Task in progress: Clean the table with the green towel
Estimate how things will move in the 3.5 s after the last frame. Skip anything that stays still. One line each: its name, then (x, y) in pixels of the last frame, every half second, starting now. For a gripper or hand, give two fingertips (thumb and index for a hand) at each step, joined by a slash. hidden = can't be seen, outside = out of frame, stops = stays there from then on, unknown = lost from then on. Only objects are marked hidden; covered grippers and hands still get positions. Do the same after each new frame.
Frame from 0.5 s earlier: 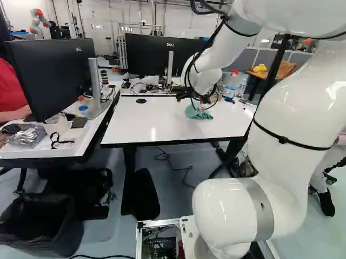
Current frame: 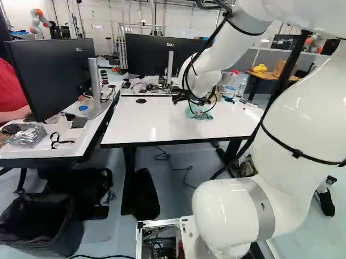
human hand on the left: (31, 108)/(36, 111) (22, 116)/(27, 118) (13, 123)/(19, 125) stops
robot's right gripper: (176, 104)/(197, 106) (174, 106)/(195, 107) (174, 107)/(195, 108) (175, 108)/(196, 109) (175, 111)/(197, 111) (176, 114)/(199, 114) (177, 116)/(200, 116) (177, 118)/(201, 118)

